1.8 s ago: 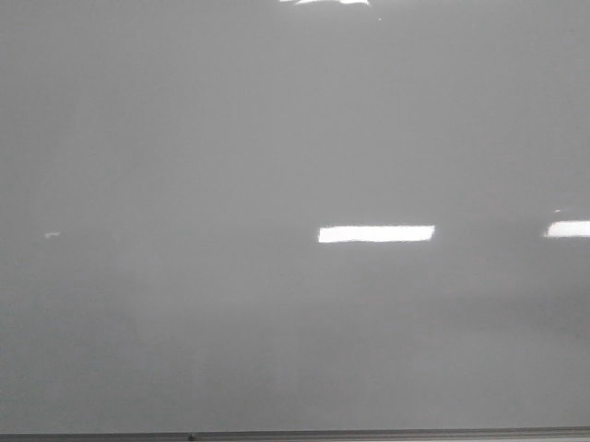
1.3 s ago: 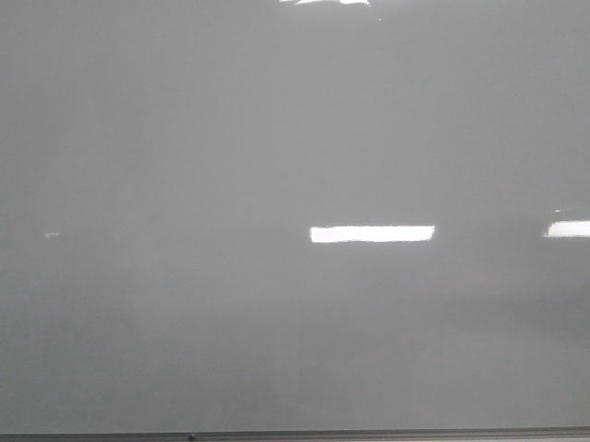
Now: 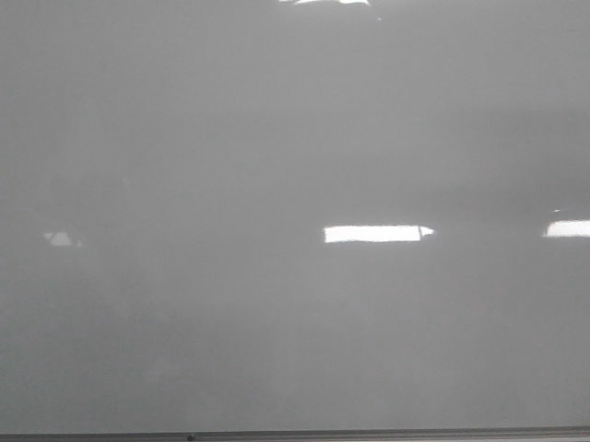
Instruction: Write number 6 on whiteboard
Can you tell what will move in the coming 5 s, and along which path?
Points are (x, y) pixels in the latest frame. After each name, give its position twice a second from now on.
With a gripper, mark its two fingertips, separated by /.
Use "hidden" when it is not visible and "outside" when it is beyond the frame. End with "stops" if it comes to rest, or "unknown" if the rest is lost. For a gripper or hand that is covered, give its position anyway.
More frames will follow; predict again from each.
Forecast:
white marker with black tape: hidden hidden hidden hidden hidden (28, 123) (185, 167) (278, 170) (306, 157) (330, 151) (496, 96)
left gripper: outside outside outside outside outside (17, 155)/(6, 131) (150, 204)/(146, 173) (243, 209)/(239, 174) (269, 203)/(265, 154) (281, 210)/(278, 138) (291, 181)/(281, 145)
right gripper: outside outside outside outside outside outside (428, 184)/(446, 94) (359, 189)/(381, 113) (337, 179)/(351, 120) (367, 158)/(364, 112) (555, 99)/(552, 63)

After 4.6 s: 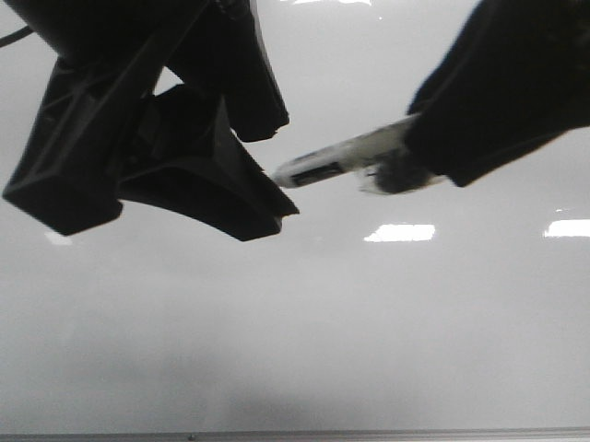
white marker with black tape: (380, 149) (523, 83) (473, 37) (374, 48) (281, 114) (285, 149) (259, 144) (273, 128) (277, 118) (278, 115) (205, 94)
left gripper: (283, 218)/(277, 127) (293, 172)/(282, 149) (155, 133)/(173, 92) outside outside outside outside (195, 155)/(197, 72) (238, 143)/(234, 86) (271, 137)/(262, 102) (252, 138)/(242, 103)
right gripper: (419, 154)/(417, 110) (587, 86)/(583, 52) (523, 50)/(525, 9) (404, 60)/(395, 20) (301, 130)/(283, 84) (307, 167)/(289, 124) (295, 160)/(274, 114) (334, 140)/(319, 87) (347, 127)/(335, 73) (358, 116)/(343, 64) (378, 103)/(361, 51)

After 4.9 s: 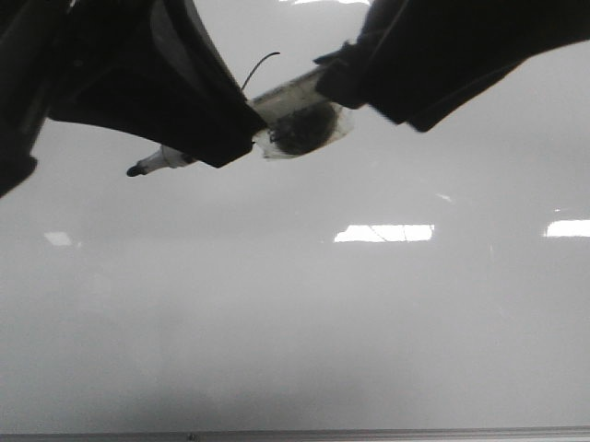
white marker with black tape: (261, 116) (0, 13) hidden hidden hidden hidden hidden hidden hidden hidden hidden

